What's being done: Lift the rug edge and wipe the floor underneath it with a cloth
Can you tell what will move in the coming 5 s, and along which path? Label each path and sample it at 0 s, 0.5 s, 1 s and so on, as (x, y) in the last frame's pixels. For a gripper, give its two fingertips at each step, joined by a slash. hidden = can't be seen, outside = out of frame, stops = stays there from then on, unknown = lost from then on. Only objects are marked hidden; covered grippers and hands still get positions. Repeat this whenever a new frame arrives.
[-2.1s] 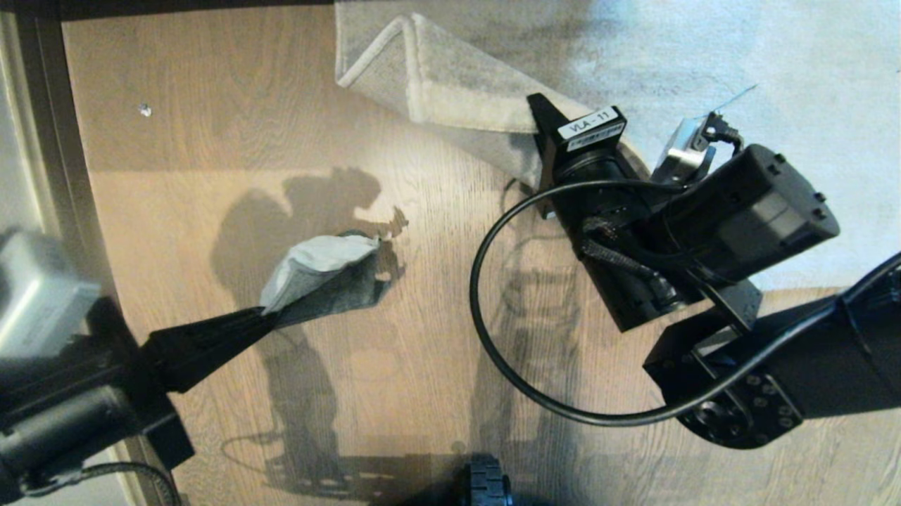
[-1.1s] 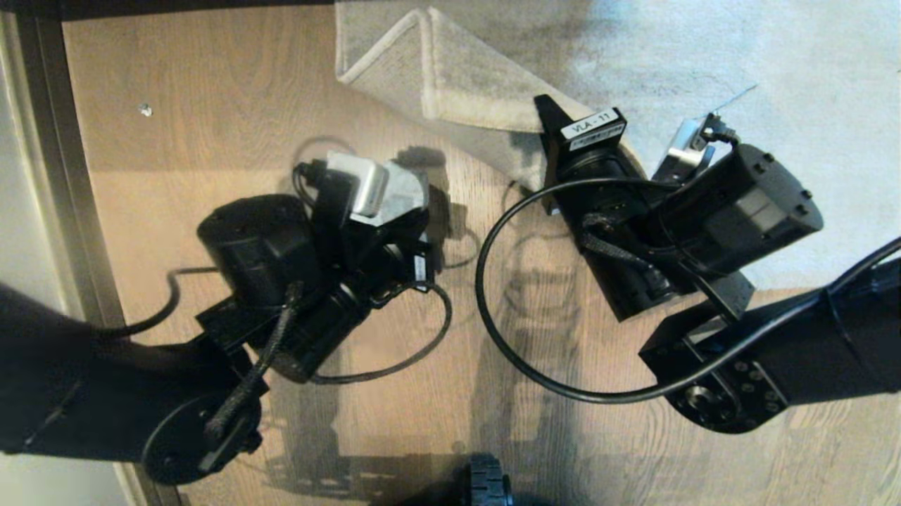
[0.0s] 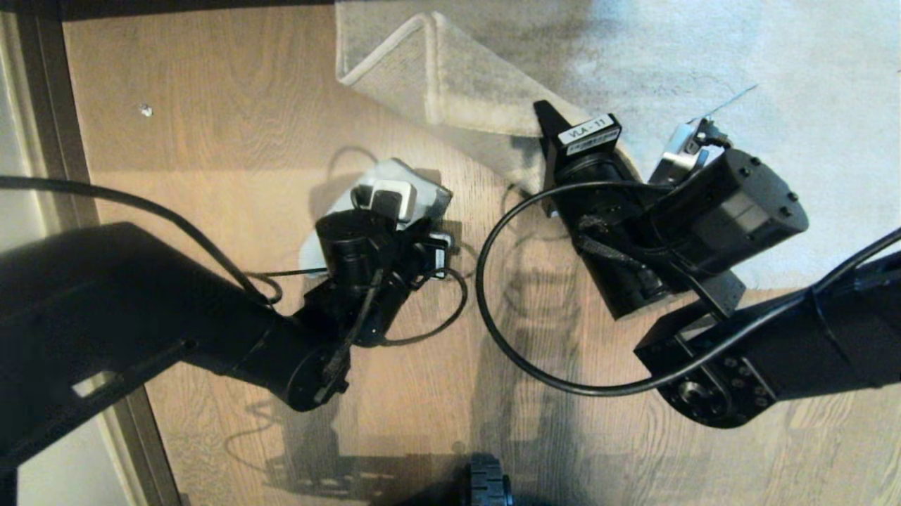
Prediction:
grey two-tone cloth: (377, 218) (377, 215) (382, 201) (367, 194) (373, 219) (378, 223) (377, 224) (377, 222) (377, 220) (351, 212) (341, 210)
robot's left gripper: (436, 231)/(437, 231) (422, 186)/(424, 186) (390, 163)/(392, 163) (361, 161)/(362, 161) (387, 207)/(389, 207) (429, 240)/(431, 240) (445, 251)/(447, 251) (431, 232)/(432, 233) (384, 205)/(386, 205) (336, 186)/(337, 186) (327, 185)/(329, 185)
robot's right gripper: (554, 105)/(554, 112) (556, 107)/(555, 113) (554, 109)/(554, 115) (554, 107)/(554, 113) (555, 101)/(555, 107) (555, 102)/(554, 108) (551, 103)/(550, 109) (548, 105)/(548, 112) (549, 105)/(548, 111) (552, 92)/(551, 98) (538, 94)/(538, 100)

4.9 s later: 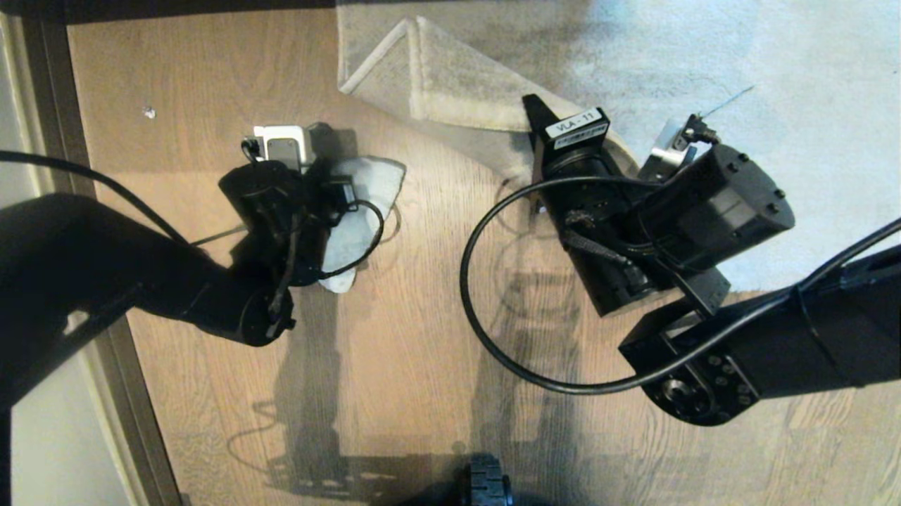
grey two-tone cloth: (338, 209) (362, 215) (378, 229) (384, 232) (382, 231) (371, 219) (335, 199) (328, 204) (366, 222) (396, 236) (396, 236)
robot's left gripper: (326, 184)/(327, 184) (375, 208)/(377, 208) (452, 238)/(453, 239) (463, 262)/(465, 263) (452, 236)/(453, 236) (394, 198)/(395, 198) (317, 158)/(319, 157) (322, 179)/(324, 179) (418, 263)/(420, 263) (477, 283)/(479, 283) (451, 272)/(453, 272)
robot's right gripper: (539, 93)/(538, 100) (536, 96)/(536, 103) (536, 97)/(536, 104) (534, 100)/(534, 107) (534, 100)/(534, 107) (534, 101)/(534, 107) (533, 99)/(533, 106) (534, 98)/(534, 105) (534, 100)/(533, 106) (530, 106)/(530, 112) (529, 110)/(529, 116)

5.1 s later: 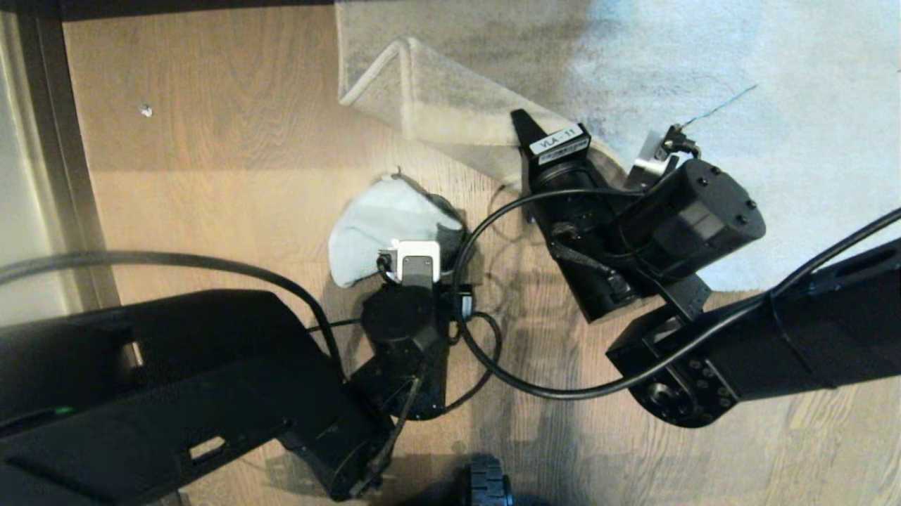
grey two-tone cloth: (396, 236) (372, 216) (344, 191) (344, 197) (367, 220) (386, 217) (358, 207) (329, 195) (279, 174) (235, 172) (228, 185)
robot's left gripper: (442, 269)/(444, 269) (380, 230)/(381, 230) (324, 191)/(325, 191) (349, 239)/(351, 239) (439, 275)/(441, 275) (458, 246)/(460, 246) (361, 219)/(363, 219) (297, 206)/(299, 205) (234, 189)/(236, 188) (184, 208)/(186, 208) (183, 232)/(186, 231)

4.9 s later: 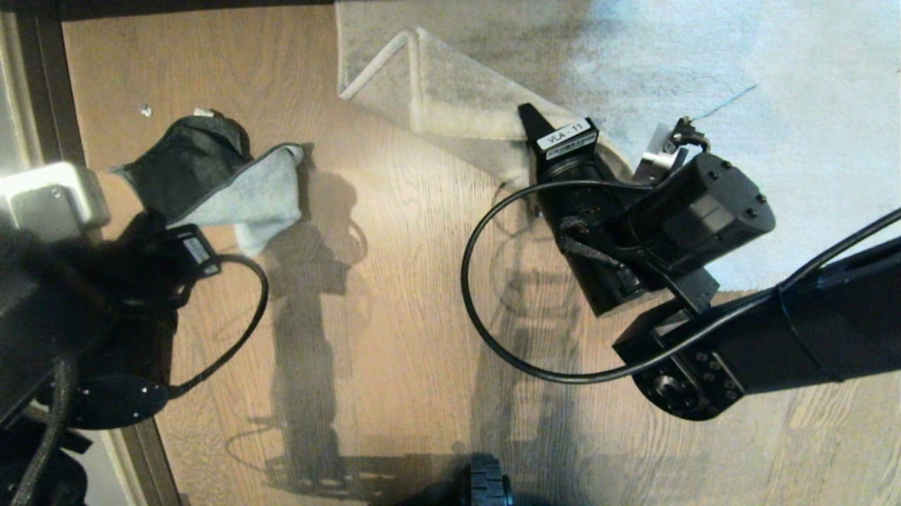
grey two-tone cloth: (220, 183) (280, 199) (343, 216) (405, 233) (458, 247) (454, 247) (450, 246) (407, 235) (363, 224) (307, 210) (251, 204)
robot's left gripper: (176, 229)/(178, 228) (275, 239)/(277, 238) (419, 226)/(421, 226) (513, 297)/(516, 297) (502, 323)/(504, 324) (447, 305)/(449, 304) (420, 277)/(421, 276) (370, 253)/(371, 253) (294, 222)/(296, 222) (227, 215)/(229, 214) (151, 221)/(153, 221)
robot's right gripper: (536, 105)/(536, 111) (536, 105)/(536, 111) (535, 107)/(535, 113) (535, 109)/(535, 114) (536, 108)/(536, 114) (537, 108)/(537, 114) (536, 111)/(536, 116) (534, 113)/(534, 119) (530, 120)/(530, 126) (527, 126)/(528, 131) (527, 127)/(527, 132)

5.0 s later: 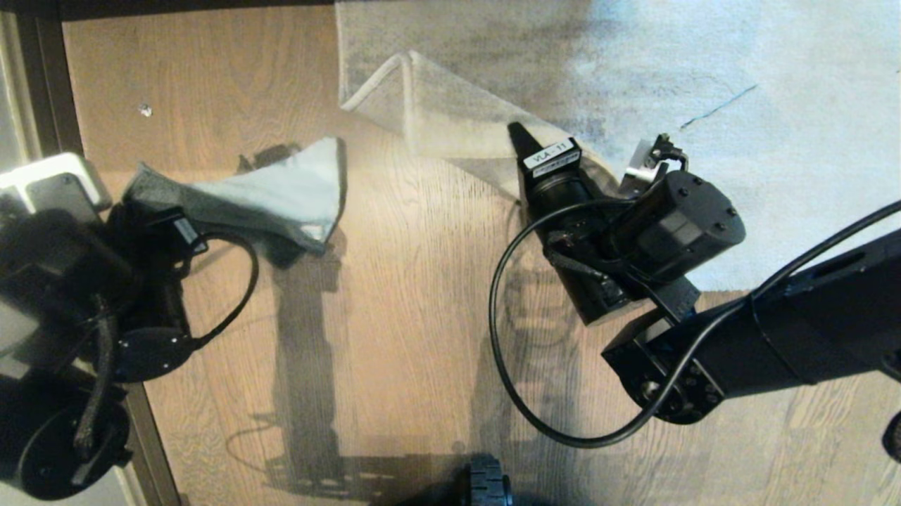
grey two-tone cloth: (251, 204) (182, 218) (127, 253) (107, 256) (115, 260) (137, 321) (175, 390) (213, 430) (216, 434) (223, 435) (214, 436)
robot's left gripper: (151, 221)/(153, 221) (78, 259)/(81, 258) outside outside outside (30, 391)/(33, 390) (75, 491)/(78, 491) outside stops

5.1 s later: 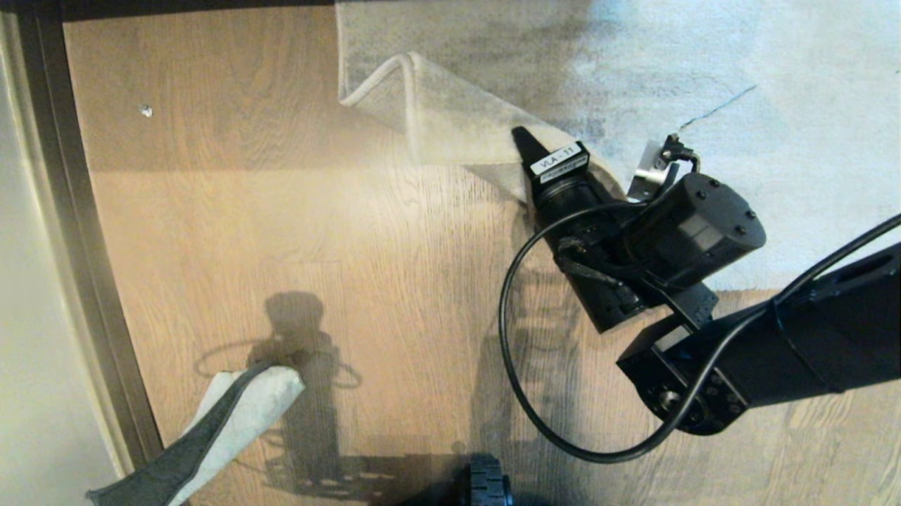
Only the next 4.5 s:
grey two-tone cloth: (210, 436) (185, 426) (172, 426) stops
robot's right gripper: (531, 131)/(531, 137) (530, 134)/(531, 139) (531, 135)/(532, 140) (540, 116)/(540, 122) (555, 107)/(555, 113) (570, 91)/(570, 98) (588, 60)/(587, 100) (561, 64)/(561, 132) (526, 95)/(529, 177) (502, 172)/(513, 216)

